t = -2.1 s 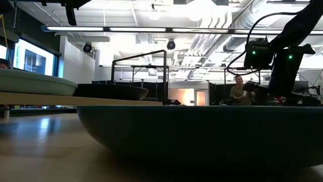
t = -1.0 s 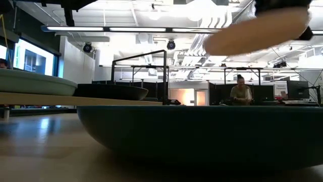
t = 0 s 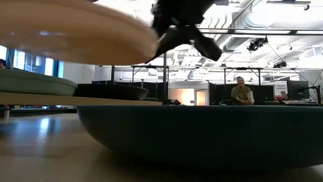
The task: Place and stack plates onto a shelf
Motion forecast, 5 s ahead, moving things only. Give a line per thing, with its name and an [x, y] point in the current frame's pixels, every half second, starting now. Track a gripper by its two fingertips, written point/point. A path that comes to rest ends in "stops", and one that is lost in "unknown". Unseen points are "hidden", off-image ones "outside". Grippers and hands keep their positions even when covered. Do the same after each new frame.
peach plate: [68, 29] [19, 46] [11, 60] [11, 67] [6, 73] stops
light green plate: [15, 82] [15, 82] [15, 82] [11, 82] [5, 82] stops
robot's right gripper: [141, 61]/[141, 61] [80, 63]/[80, 63] [73, 77]/[73, 77] [61, 67]/[67, 72] [86, 47]/[107, 59] [242, 51]/[247, 50] [266, 20]/[267, 42] [247, 8]/[245, 33] outside/[212, 15] outside/[206, 18] [213, 8]/[214, 27]

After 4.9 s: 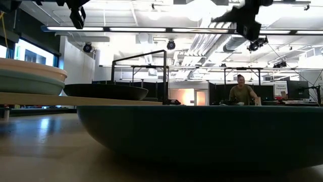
dark teal plate: [225, 136] [225, 136] [225, 136] [223, 87] [181, 10] [115, 20] [97, 54] [101, 71] [103, 78] [105, 83] [106, 87]
robot's right gripper: outside/[210, 18] [235, 67]/[241, 85] [240, 108]/[249, 122] [238, 125]/[238, 126] [208, 24]/[208, 24] [152, 50]/[152, 50] [132, 69]/[132, 69] [138, 79]/[138, 79] [138, 81]/[138, 81] [135, 77]/[143, 84] [130, 48]/[144, 58]

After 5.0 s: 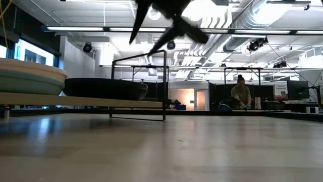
robot's left gripper: outside outside outside outside outside outside [91, 2]/[91, 2] [91, 26]/[91, 26] [92, 33]/[92, 33] stops
robot's right gripper: [130, 48]/[144, 58] [220, 18]/[227, 25] [225, 1]/[226, 16] outside outside outside outside outside outside/[232, 1] outside [262, 12]/[262, 12]

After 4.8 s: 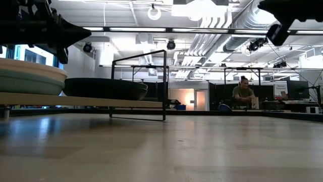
robot's left gripper: [93, 33]/[93, 33] [93, 38]/[93, 38] [90, 49]/[90, 49] [89, 50]/[89, 50] [89, 50]/[89, 50] [88, 45]/[88, 45] [88, 45]/[88, 45] [88, 45]/[88, 45] [87, 44]/[87, 44] [84, 41]/[84, 41] [84, 42]/[84, 42]
robot's right gripper: [259, 3]/[259, 3] [263, 23]/[263, 23] [256, 41]/[255, 41] [255, 43]/[255, 43] [255, 48]/[255, 48] [255, 48]/[255, 48] [257, 42]/[257, 42] stops

